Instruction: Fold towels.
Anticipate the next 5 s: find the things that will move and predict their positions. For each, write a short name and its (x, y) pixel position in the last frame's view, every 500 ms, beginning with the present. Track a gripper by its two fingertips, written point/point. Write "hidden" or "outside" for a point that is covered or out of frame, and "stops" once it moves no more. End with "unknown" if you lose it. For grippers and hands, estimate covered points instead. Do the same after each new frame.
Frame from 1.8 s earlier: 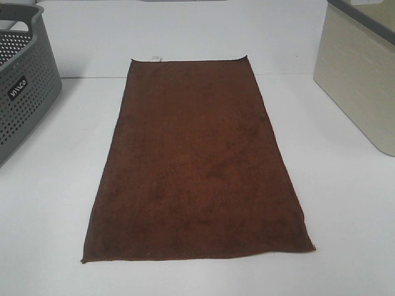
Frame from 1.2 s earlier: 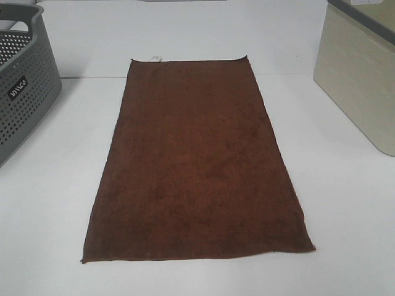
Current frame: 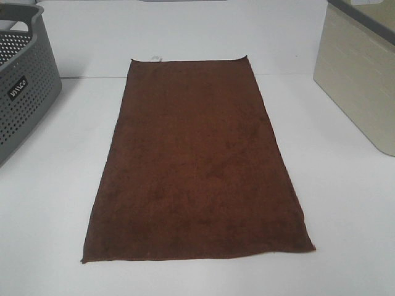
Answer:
brown towel: (195, 168) (195, 168) (195, 168) (195, 168) (195, 168) (195, 168) (195, 168) (195, 168) (195, 168) (195, 169) (193, 180)
left gripper: outside outside outside outside outside outside (131, 199)/(110, 214) (132, 199)/(113, 213) (127, 203)/(117, 211) (119, 215)/(117, 220) (111, 234)/(109, 240)
right gripper: outside outside outside outside outside outside (289, 200)/(326, 216) (275, 205)/(310, 219) (271, 213)/(288, 220) (279, 214)/(282, 218) (284, 226)/(287, 231)

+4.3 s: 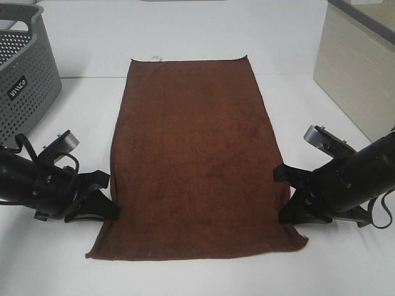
brown towel: (195, 168) (194, 173) (191, 194) (188, 182) (189, 145) (188, 122) (187, 111) (187, 110) (186, 112) stops
left gripper: (118, 212)/(117, 216) (119, 223)/(116, 229) (97, 255)/(94, 262) (90, 228)/(87, 235) (102, 149)/(99, 155) (117, 93)/(114, 97) (124, 73)/(121, 77) (126, 74)/(115, 79) (127, 80)/(104, 87) (127, 87)/(93, 96) (121, 101)/(84, 110)
right gripper: (279, 216)/(281, 220) (280, 213)/(283, 217) (292, 252)/(295, 257) (290, 215)/(292, 220) (276, 125)/(279, 130) (257, 72)/(260, 75) (248, 64)/(251, 67) (247, 64)/(258, 69) (247, 67)/(268, 73) (247, 69)/(278, 77) (251, 85)/(284, 94)

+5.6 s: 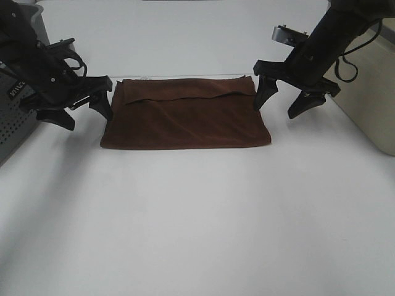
brown towel: (186, 115) (186, 115) (186, 115) (184, 121) (181, 132) (179, 124) (179, 115) (179, 115) (179, 116) (175, 115) (163, 112)
left gripper: (111, 118)/(73, 128) (122, 124)/(92, 131) (123, 134)/(115, 136) (110, 139)/(107, 142) (100, 148)/(97, 151) (101, 125)/(98, 128) (109, 102)/(103, 106) (115, 105)/(102, 111) (121, 109)/(100, 116) (122, 104)/(99, 112) (114, 83)/(101, 88)
right gripper: (257, 109)/(290, 117) (250, 121)/(275, 125) (249, 131)/(257, 132) (256, 139)/(260, 139) (262, 147)/(266, 147) (257, 119)/(261, 120) (250, 96)/(256, 98) (244, 94)/(261, 99) (238, 91)/(266, 99) (234, 89)/(270, 99) (235, 86)/(271, 96)

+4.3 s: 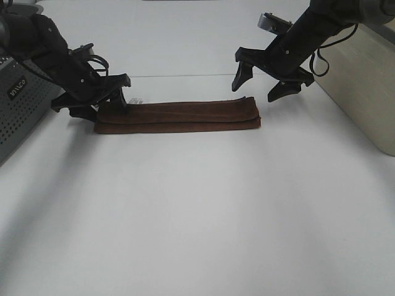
brown towel: (178, 117) (167, 113) (156, 109) (178, 113) (181, 114) stops
left gripper: (125, 111)/(99, 120) (117, 90)/(101, 96) (109, 69)/(103, 72) (185, 81)/(180, 83) (174, 42)/(158, 52) (152, 17)/(128, 31) (125, 26)/(98, 35) (88, 24)/(56, 24) (30, 25)/(9, 19) outside outside
right gripper: (234, 89)/(270, 100) (235, 87)/(271, 97) (236, 85)/(272, 95) (241, 83)/(279, 92) (214, 65)/(246, 85) (181, 60)/(207, 88) (161, 76)/(185, 102) (179, 68)/(210, 89) (239, 41)/(285, 51) (335, 80)/(367, 89) outside

